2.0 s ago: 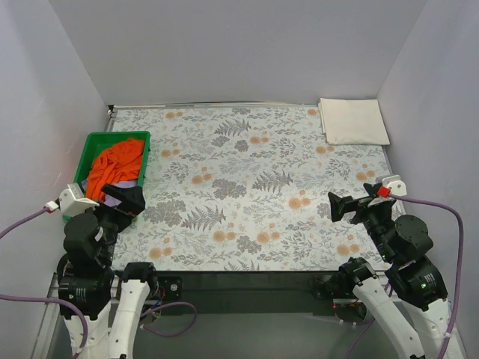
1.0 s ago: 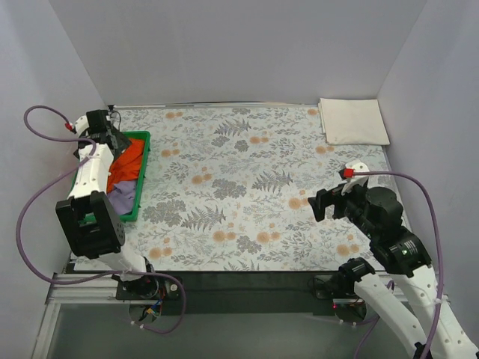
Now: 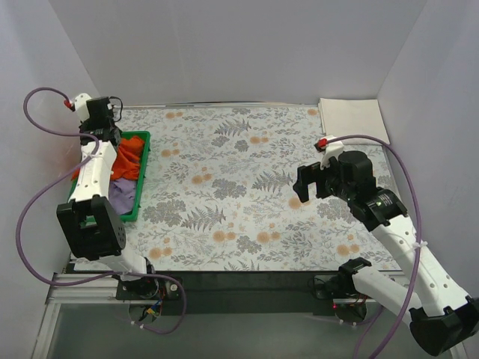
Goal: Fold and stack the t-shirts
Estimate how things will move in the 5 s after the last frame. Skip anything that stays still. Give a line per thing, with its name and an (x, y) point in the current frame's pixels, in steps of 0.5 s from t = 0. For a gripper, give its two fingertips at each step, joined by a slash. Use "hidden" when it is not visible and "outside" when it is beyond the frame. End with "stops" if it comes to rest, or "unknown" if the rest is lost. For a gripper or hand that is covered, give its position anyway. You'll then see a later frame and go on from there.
orange t-shirt: (114, 161) (212, 108) (275, 161) (263, 171) (253, 179) (252, 179) (253, 179) (266, 198) (275, 202) stops
robot's left gripper: (108, 134)/(108, 133) (215, 75)/(216, 74) (238, 128)/(240, 127) (208, 173)/(220, 160) (195, 197)/(204, 182) (207, 194)/(210, 188) (193, 175)/(193, 175) (168, 198)/(177, 185) (204, 211)/(214, 197) (215, 233)/(225, 223) (207, 216)/(207, 216)
robot's right gripper: (294, 185)/(318, 175) (293, 168)/(319, 159) (299, 169)/(326, 161) (293, 190)/(316, 187) (303, 204)/(319, 205) (303, 212)/(307, 213) (317, 188)/(317, 188) (332, 209)/(338, 211) (294, 197)/(305, 197) (287, 193)/(297, 193) (304, 199)/(314, 200)

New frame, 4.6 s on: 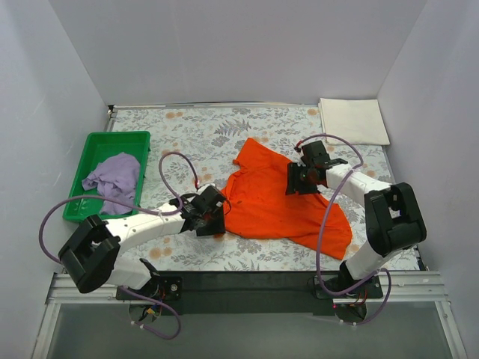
orange t-shirt: (275, 202) (274, 203) (273, 203) (272, 203) (274, 203) (282, 207) (284, 207) stops
robot's left gripper: (217, 234)/(224, 227) (199, 205)/(199, 205) (175, 152)/(185, 144) (171, 184)/(180, 169) (173, 205)/(180, 189) (177, 203)/(183, 190) (186, 192)/(189, 184) (184, 182)/(184, 182) (174, 166)/(185, 155) (178, 167)/(187, 155) (181, 176)/(191, 163)
robot's right gripper: (287, 192)/(297, 192) (313, 204)/(323, 206) (317, 207)/(328, 210) (289, 187)/(297, 186) (288, 185)/(294, 185) (310, 194)/(316, 196) (312, 195)/(318, 197) (316, 197)/(321, 199) (321, 203)/(329, 205) (307, 161)/(315, 161) (290, 160)/(298, 157)

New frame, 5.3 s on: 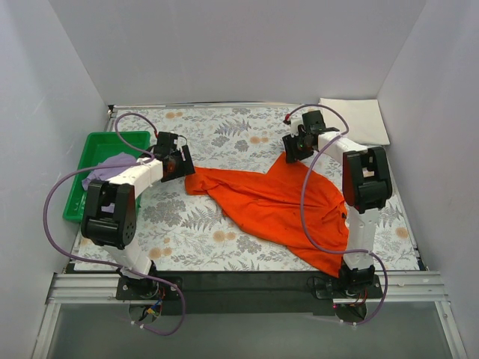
orange t-shirt: (286, 209) (286, 209) (287, 206) (287, 205) (287, 204) (285, 201) (284, 195) (284, 194) (289, 197) stops
robot's left gripper: (181, 180)/(191, 168) (182, 180)/(192, 168) (185, 177)/(194, 164) (188, 173)/(195, 164) (193, 170)/(198, 164) (191, 163)/(191, 163) (186, 148)/(190, 143) (188, 154)/(193, 148) (205, 177)/(206, 176) (189, 187)/(195, 178) (191, 184)/(197, 176)
robot's right gripper: (287, 160)/(295, 157) (291, 156)/(291, 156) (312, 152)/(312, 152) (316, 151)/(316, 151) (316, 151)/(316, 151) (322, 149)/(322, 149) (328, 131)/(328, 131) (328, 132)/(328, 132) (328, 144)/(328, 144) stops

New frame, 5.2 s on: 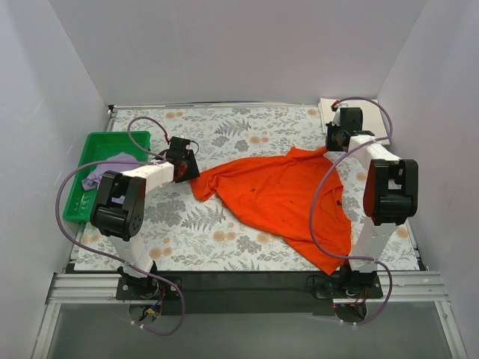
orange t-shirt: (289, 200) (289, 200) (288, 198) (273, 137) (258, 85) (256, 146) (255, 163) (254, 181) (253, 188) (253, 191) (254, 197)
robot's left gripper: (192, 179)/(197, 173) (196, 180)/(200, 174) (192, 169)/(192, 169) (174, 70)/(174, 70) (121, 47)/(121, 47) (131, 74)/(131, 74) (183, 140)/(183, 140) (183, 138)/(183, 138) (180, 131)/(180, 131) (180, 140)/(180, 140) (177, 145)/(177, 145)
robot's right gripper: (329, 145)/(329, 145) (329, 145)/(329, 145) (328, 137)/(328, 137) (357, 65)/(357, 65) (428, 43)/(428, 43) (432, 63)/(432, 63) (349, 114)/(349, 114) (329, 122)/(329, 122) (326, 116)/(326, 116) (328, 119)/(328, 119) (326, 136)/(326, 136)

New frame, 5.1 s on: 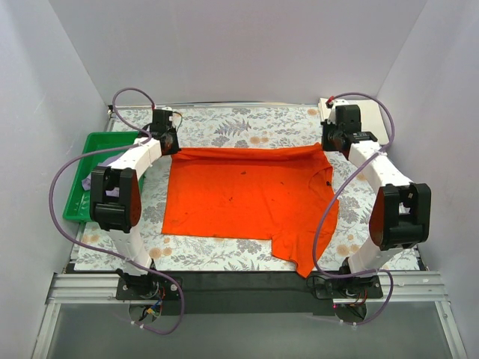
robot's left gripper: (176, 151)/(176, 151) (177, 155)/(177, 155) (179, 166)/(179, 166) (176, 175)/(182, 169) (168, 183)/(171, 168) (176, 182)/(176, 170) (178, 184)/(177, 176) (177, 181)/(177, 181) (177, 177)/(177, 177) (176, 179)/(176, 179) (171, 181)/(174, 172)
robot's right gripper: (325, 143)/(325, 143) (329, 148)/(329, 148) (330, 159)/(330, 159) (322, 175)/(325, 175) (318, 171)/(328, 172) (321, 176)/(330, 179) (320, 180)/(328, 183) (320, 184)/(328, 187) (319, 187)/(324, 189) (322, 185)/(322, 185) (322, 170)/(329, 173)

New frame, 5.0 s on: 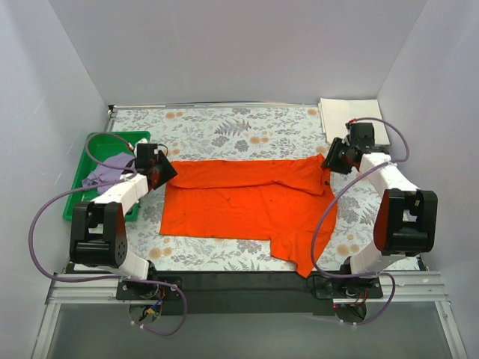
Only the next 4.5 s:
robot's left gripper: (170, 180)/(173, 170) (170, 183)/(172, 171) (174, 186)/(172, 173) (180, 182)/(177, 170) (178, 182)/(175, 172) (177, 183)/(174, 172) (176, 183)/(174, 176) (172, 182)/(172, 177) (171, 176)/(171, 176) (168, 183)/(169, 180)
robot's right gripper: (323, 165)/(330, 168) (319, 158)/(325, 161) (285, 173)/(290, 174) (280, 175)/(285, 177) (283, 177)/(288, 179) stops

